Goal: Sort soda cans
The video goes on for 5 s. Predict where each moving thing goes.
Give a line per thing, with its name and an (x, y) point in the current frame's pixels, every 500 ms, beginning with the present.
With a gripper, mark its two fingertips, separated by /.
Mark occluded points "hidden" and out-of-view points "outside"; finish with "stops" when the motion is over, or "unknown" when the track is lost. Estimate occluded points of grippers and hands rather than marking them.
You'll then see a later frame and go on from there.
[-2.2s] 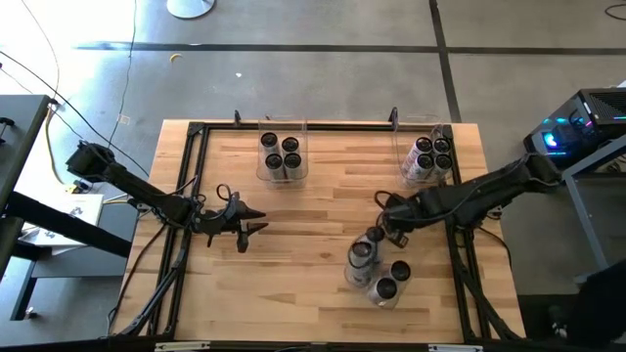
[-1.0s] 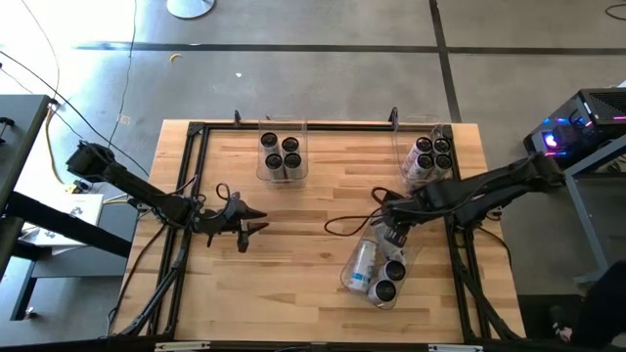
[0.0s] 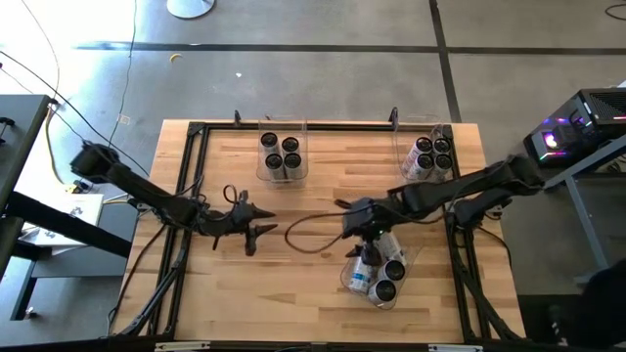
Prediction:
clear plastic bin: (381, 266) (381, 266) (381, 266) (381, 266) (380, 266) (379, 266) (378, 266) (378, 265) (378, 262) (374, 258) (373, 256)
silver can with black top: (389, 246) (389, 246) (389, 246) (389, 246) (388, 246) (387, 246) (385, 246) (385, 246) (384, 242) (380, 238) (381, 235)
silver can with black top: (390, 274) (390, 274) (390, 274) (390, 274) (389, 274) (388, 274) (387, 274) (387, 272) (385, 269) (379, 267) (379, 266)
robot's left gripper: (275, 216)/(277, 225) (289, 221)/(291, 230) (311, 223)/(311, 232) (315, 221)/(314, 230) stops
robot's right gripper: (346, 256)/(343, 239) (366, 241)/(374, 226) (378, 239)/(392, 229) (376, 236)/(390, 227) (373, 234)/(387, 226) (371, 235)/(385, 226) (367, 234)/(380, 225) (365, 235)/(382, 225) (365, 235)/(380, 224) (362, 229)/(374, 221) (367, 222)/(380, 214)

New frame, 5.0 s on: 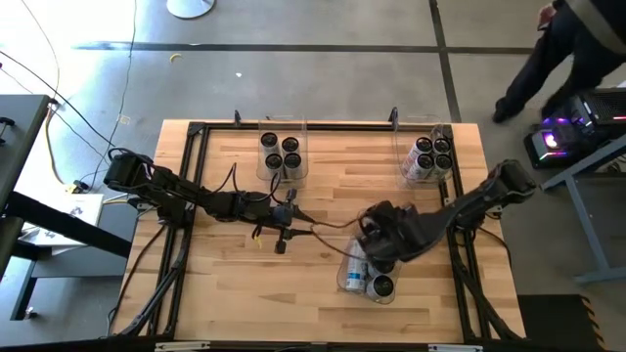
silver can with black top: (381, 235) (386, 231) (388, 232) (389, 234) stops
robot's left gripper: (316, 223)/(315, 232) (316, 223)/(315, 232) (317, 222)/(316, 231) (317, 222)/(316, 231) (317, 222)/(315, 231) (317, 222)/(315, 231) (319, 225)/(317, 234) (346, 226)/(343, 234) (363, 237)/(354, 250) (366, 232)/(359, 247) (366, 233)/(361, 247)
robot's right gripper: (367, 222)/(380, 214) (375, 226)/(387, 215) (383, 229)/(393, 219) (383, 233)/(395, 221) (383, 237)/(397, 224) (387, 238)/(401, 224) (396, 241)/(411, 224) (385, 244)/(398, 222) (388, 257)/(399, 234) stops

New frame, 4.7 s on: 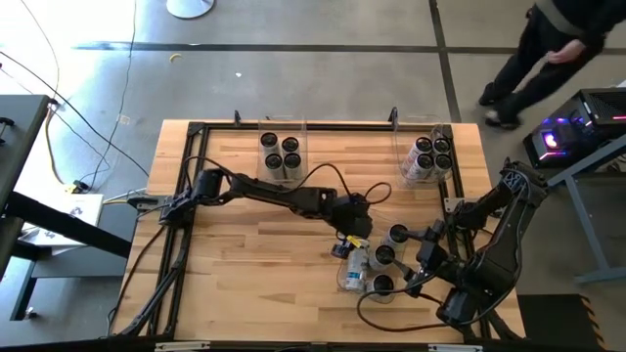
clear plastic bin: (374, 255) (372, 252) (362, 251) (352, 249) (346, 249) (341, 248) (338, 246) (335, 244) stops
silver can with blue band: (357, 264) (355, 260) (345, 259) (335, 258) (330, 254) (327, 250) (323, 250) (319, 250) (315, 249) stops
silver can with black top: (393, 240) (392, 237) (382, 235) (372, 233) (364, 231) (361, 230) (358, 228) (356, 227) stops
silver can with black top: (380, 259) (379, 256) (369, 254) (358, 251) (352, 250) (348, 248) (346, 247) (343, 245) stops
silver can with black top: (379, 286) (377, 284) (367, 282) (358, 280) (351, 278) (345, 277) (342, 274) (339, 272) stops
robot's left gripper: (369, 233)/(363, 248) (364, 236)/(358, 250) (356, 237)/(351, 251) (339, 235)/(336, 249) (334, 234)/(331, 249) (337, 224)/(335, 239) (337, 219)/(336, 234) (335, 222)/(333, 237) (328, 226)/(326, 240) stops

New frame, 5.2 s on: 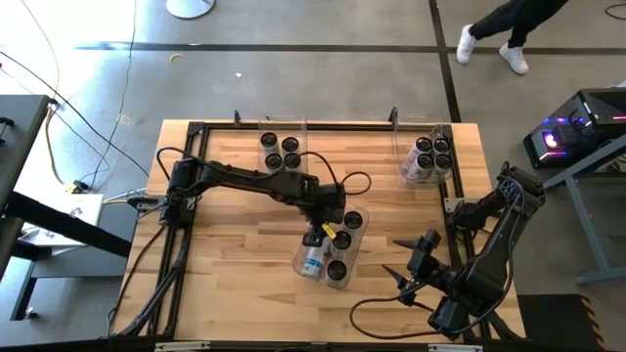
clear plastic bin: (332, 245) (332, 245) (331, 245) (329, 246) (324, 249) (322, 249) (321, 249) (320, 247) stops
silver can with blue band: (315, 253) (314, 253) (314, 253) (312, 254) (308, 256) (307, 256) (307, 255) (306, 252) (303, 252) (300, 250) (302, 259)
silver can with black top: (351, 227) (351, 227) (351, 227) (350, 228) (345, 230) (343, 229) (342, 228) (340, 227) stops
silver can with black top: (339, 245) (339, 245) (339, 245) (337, 246) (331, 248) (330, 248) (329, 248) (328, 246) stops
robot's left gripper: (329, 220)/(326, 235) (327, 227)/(324, 241) (328, 224)/(326, 237) (325, 229)/(323, 242) (319, 225)/(316, 238) (318, 233)/(313, 244) (324, 221)/(323, 225) (319, 213)/(319, 213) (318, 216)/(318, 216) (309, 222)/(309, 222) (307, 230)/(307, 230)

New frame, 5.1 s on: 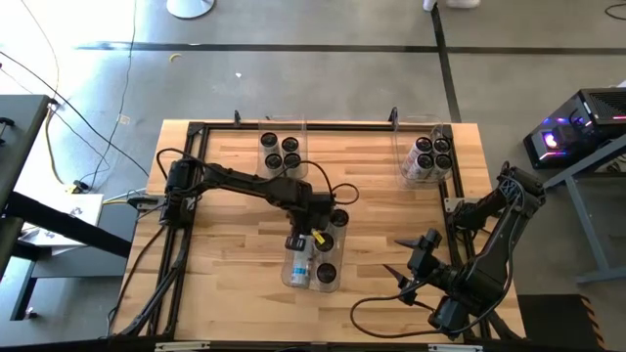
silver can with black top: (337, 225) (335, 231) (333, 232) (333, 232) (333, 232) (333, 232) (334, 231) (334, 230) (366, 208) (382, 215) (380, 217)
robot's left gripper: (307, 233)/(307, 233) (305, 242)/(305, 242) (306, 235)/(306, 235) (283, 205)/(283, 205) (271, 209)/(271, 209) stops
robot's right gripper: (384, 264)/(395, 242) (384, 264)/(395, 242) (371, 252)/(384, 231) (332, 254)/(329, 230) (330, 232)/(328, 210) (329, 235)/(326, 214) (331, 236)/(329, 215) (330, 234)/(329, 218) (355, 211)/(358, 193) (378, 220)/(385, 206) (377, 220)/(384, 207)

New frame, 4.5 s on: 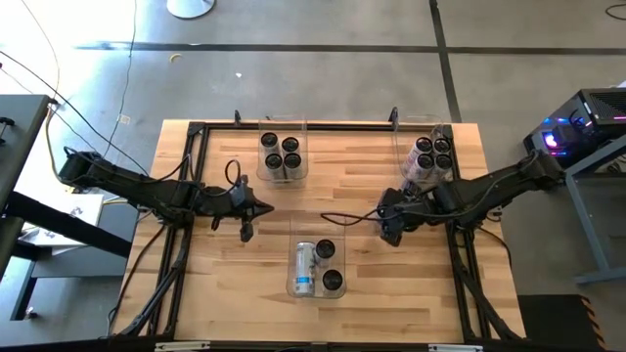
silver can with black top: (325, 253) (325, 253) (325, 253) (325, 253) (325, 253) (325, 253) (327, 252) (352, 249) (380, 253) (390, 256) (388, 256)
robot's right gripper: (378, 220)/(385, 206) (377, 220)/(384, 207) (375, 223)/(384, 204) (365, 220)/(373, 198) (321, 252)/(322, 226) (318, 258)/(318, 234) (321, 257)/(320, 235) (333, 246)/(333, 227) (377, 265)/(381, 248) (384, 257)/(391, 243) (379, 264)/(387, 243)

